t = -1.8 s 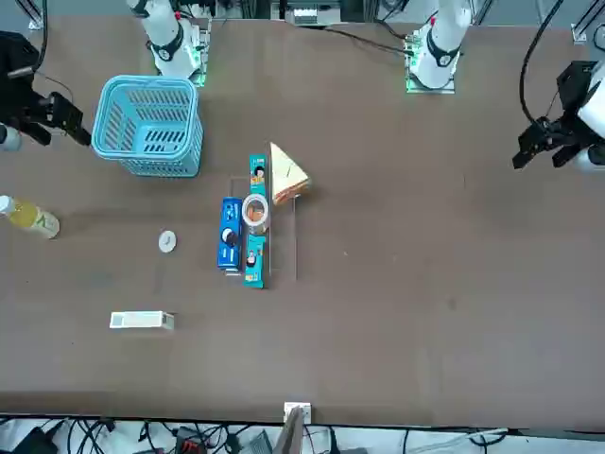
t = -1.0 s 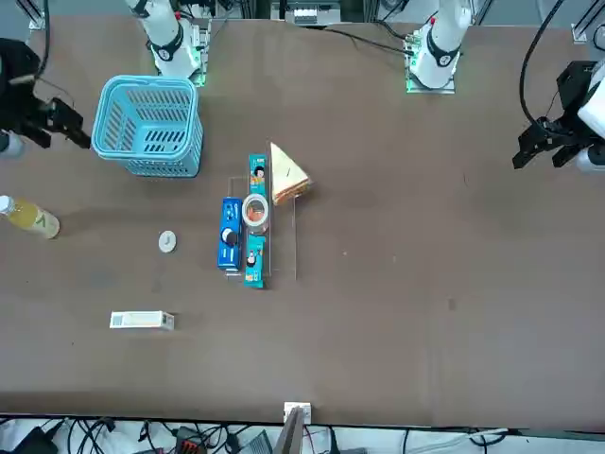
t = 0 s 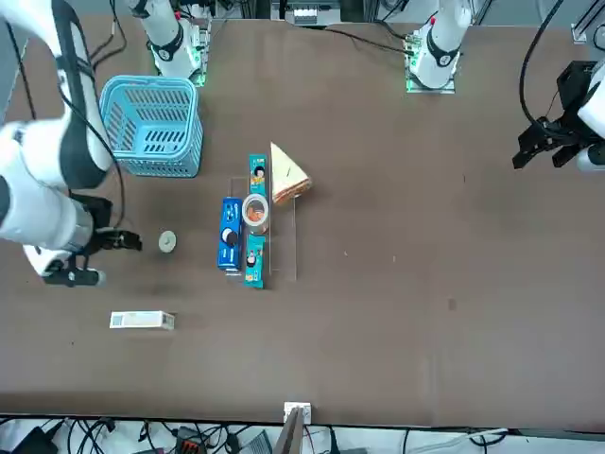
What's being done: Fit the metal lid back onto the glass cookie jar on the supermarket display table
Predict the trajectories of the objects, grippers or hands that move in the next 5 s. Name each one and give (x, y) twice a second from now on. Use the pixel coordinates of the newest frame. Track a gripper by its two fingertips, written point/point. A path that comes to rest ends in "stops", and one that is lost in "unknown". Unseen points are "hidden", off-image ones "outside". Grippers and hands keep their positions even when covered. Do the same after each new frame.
left gripper: (141, 246)/(115, 250) (161, 253)/(141, 255) (169, 248)/(149, 251) (178, 243)/(157, 247) (180, 242)/(159, 245) (179, 241)/(159, 243) (177, 240)/(160, 242) (174, 238)/(162, 240) (172, 237)/(163, 239) (170, 239)/(162, 240) (165, 243)/(157, 245)

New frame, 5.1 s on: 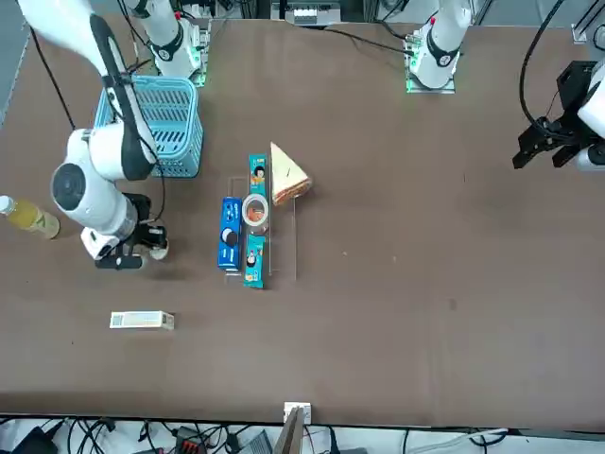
round metal lid: (159, 249) (177, 226) (211, 187) (237, 188) (250, 200) (256, 205) stops
left gripper: (164, 244)/(155, 246) (181, 222)/(173, 224) (216, 183)/(207, 184) (243, 184)/(233, 186) (256, 196)/(246, 197) (262, 201)/(252, 202) stops

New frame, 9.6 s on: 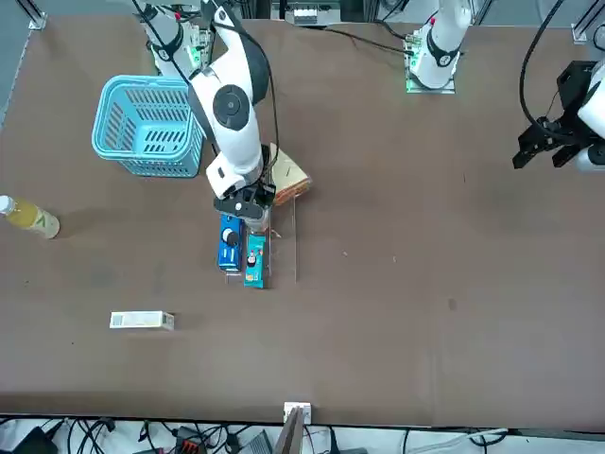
left gripper: (260, 205)/(251, 205) (263, 205)/(249, 204) (265, 205)/(247, 204) (267, 203)/(244, 201) (258, 197)/(231, 193) (210, 177)/(179, 174) (134, 144)/(96, 142) (88, 104)/(47, 102) (85, 98)/(43, 97) (84, 117)/(40, 117) (73, 124)/(28, 124)

